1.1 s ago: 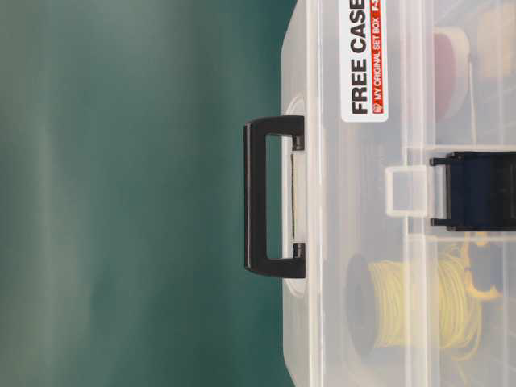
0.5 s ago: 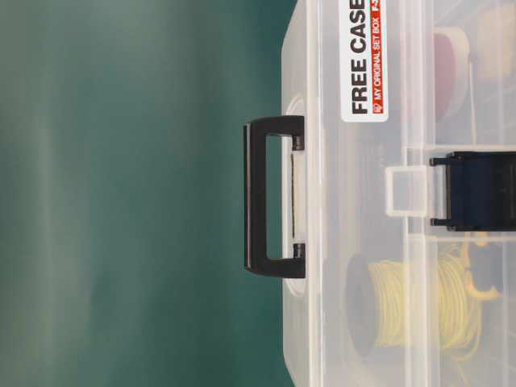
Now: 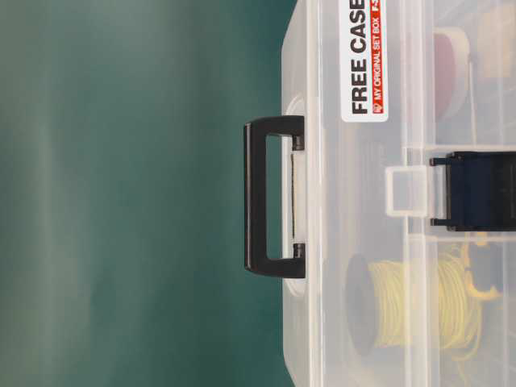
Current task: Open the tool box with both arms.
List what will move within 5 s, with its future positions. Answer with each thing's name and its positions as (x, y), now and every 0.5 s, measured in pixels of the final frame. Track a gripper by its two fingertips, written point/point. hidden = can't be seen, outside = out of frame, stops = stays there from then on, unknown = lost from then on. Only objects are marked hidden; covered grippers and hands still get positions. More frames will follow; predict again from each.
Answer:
translucent tool box lid: (343, 192) (343, 192) (343, 192) (342, 192) (321, 192) (295, 191) (289, 190) (275, 190) (258, 188) (256, 191) (255, 194)

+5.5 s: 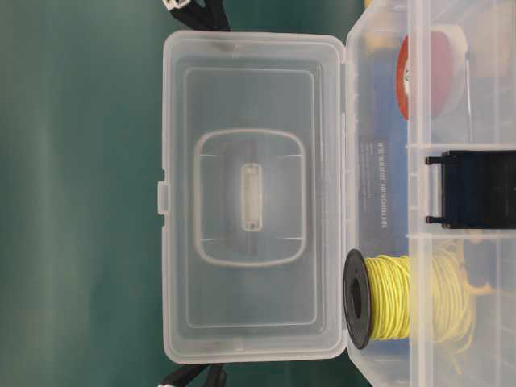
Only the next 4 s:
translucent tool box lid: (254, 197) (257, 197) (267, 195) (281, 195) stops
left gripper: (206, 363)/(218, 363) (212, 359)/(224, 359) (223, 377)/(231, 379) outside outside outside outside outside outside
right gripper: (214, 35)/(226, 33) (219, 38)/(230, 37) (214, 23)/(220, 21) (219, 3)/(225, 2) outside outside outside outside outside

